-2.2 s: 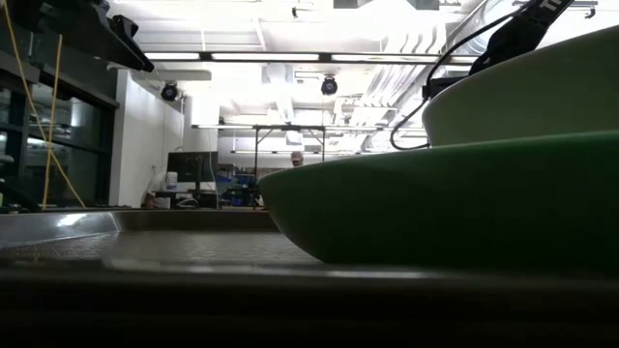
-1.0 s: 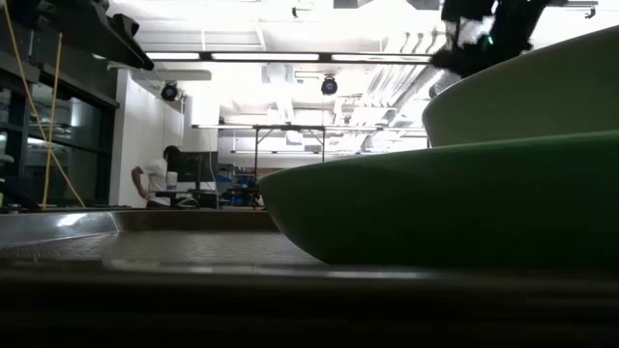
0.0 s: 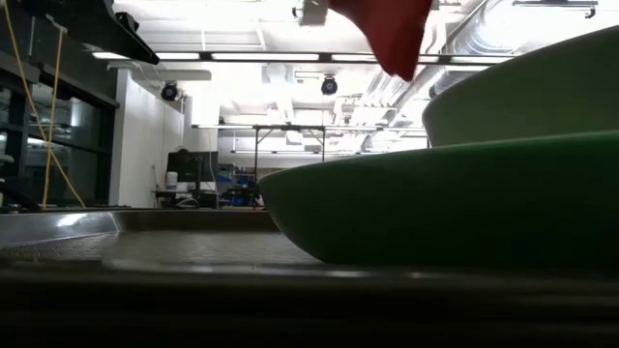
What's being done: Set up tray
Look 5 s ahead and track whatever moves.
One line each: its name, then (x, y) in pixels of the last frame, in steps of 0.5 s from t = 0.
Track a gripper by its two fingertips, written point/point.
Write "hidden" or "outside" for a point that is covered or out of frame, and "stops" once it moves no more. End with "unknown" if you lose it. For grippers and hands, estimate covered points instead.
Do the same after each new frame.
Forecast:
red cloth napkin: (385, 12) (320, 14) (211, 52) (92, 117) (95, 138) (98, 175) (130, 142) (147, 117) (145, 162) (143, 202) (137, 210)
robot's left gripper: (159, 62)/(150, 58) (160, 63)/(153, 60) (160, 64)/(153, 59) (160, 65)/(154, 60) (155, 67)/(146, 61) (152, 71)/(143, 66) stops
robot's right gripper: outside outside outside outside (183, 43)/(183, 43) (175, 148)/(175, 148) (165, 63)/(165, 63) outside (183, 123)/(183, 123) (164, 141)/(164, 141) (152, 173)/(152, 173)

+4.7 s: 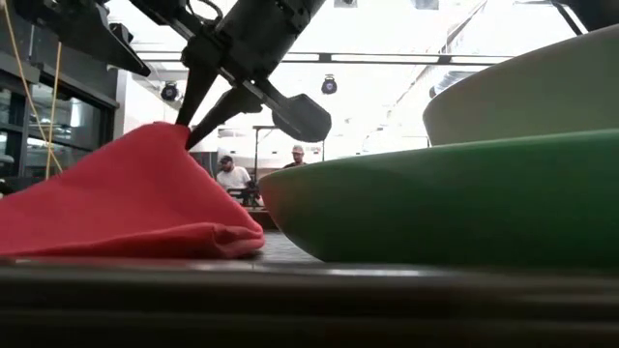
red cloth napkin: (135, 205) (137, 213) (136, 223) (135, 234) (135, 234) (135, 234) (135, 234) (137, 234) (140, 234) stops
robot's right gripper: (169, 150)/(169, 150) (148, 175)/(149, 175) (121, 153)/(148, 172) (119, 127)/(139, 143) (61, 25)/(62, 26) (151, 129)/(151, 129) (190, 185)/(190, 185) (187, 196)/(187, 196) (209, 215)/(209, 215) (224, 221)/(224, 221) (217, 221)/(217, 221)

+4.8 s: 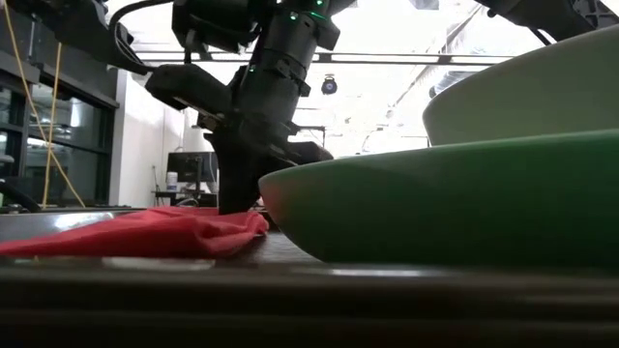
robot's right gripper: (224, 223)/(224, 223) (198, 214)/(198, 214) (201, 208)/(201, 208) (120, 139)/(120, 139) (181, 174)/(181, 174) (190, 221)/(190, 221) (174, 213)/(174, 213) (147, 196)/(147, 196) (124, 189)/(124, 189) (68, 176)/(68, 176) (24, 226)/(24, 226)

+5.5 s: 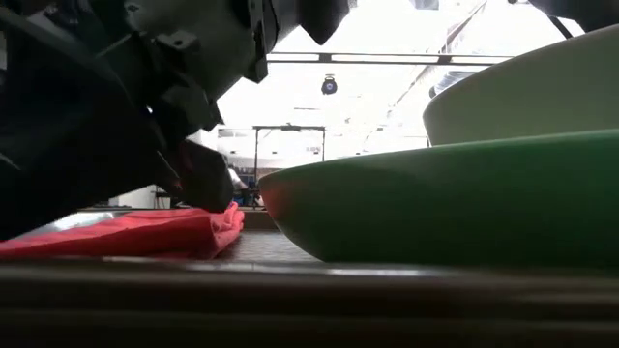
robot's left gripper: (142, 72)/(128, 64) (141, 72)/(127, 63) (140, 71)/(125, 62) (137, 70)/(121, 60) (131, 78)/(114, 70) (133, 79)/(117, 71) (135, 79)/(121, 72) stops
robot's right gripper: outside outside (307, 175)/(307, 175) (342, 182)/(357, 177) (366, 214)/(395, 213) (376, 228)/(405, 229) (377, 230)/(394, 231) (372, 233)/(388, 235) (377, 245)/(390, 245) (379, 245)/(382, 245) (382, 228)/(383, 228)

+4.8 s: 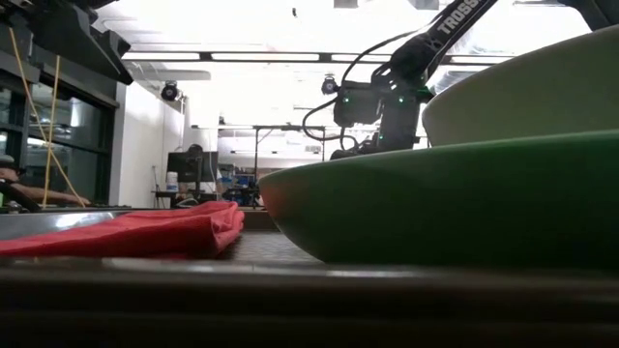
robot's right gripper: (380, 241)/(382, 241) (386, 210)/(387, 210) (356, 191)/(356, 191) (329, 196)/(346, 205) (335, 207)/(354, 214) (332, 230)/(352, 238) (332, 237)/(350, 244) (313, 232)/(330, 236) (332, 210)/(347, 210) (322, 183)/(337, 183) (339, 202)/(366, 198)

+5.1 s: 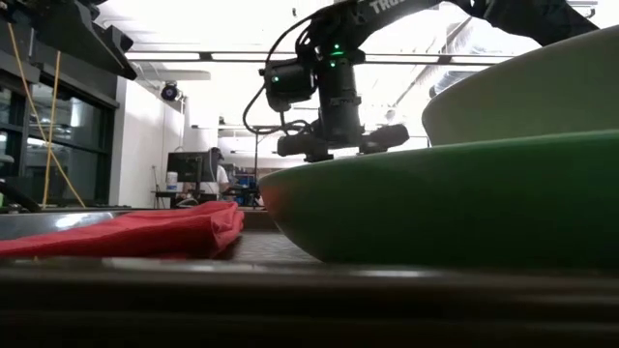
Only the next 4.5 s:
small cream-colored piece: hidden hidden hidden hidden hidden hidden hidden hidden (324, 125) (250, 72)
robot's right gripper: (339, 202)/(366, 198) (343, 212)/(369, 208) (342, 242)/(371, 239) (340, 246)/(368, 244) (344, 246)/(361, 245) (348, 246)/(354, 245) (347, 236)/(351, 236) (347, 181)/(350, 181) (310, 127)/(315, 129) (246, 77)/(251, 82)

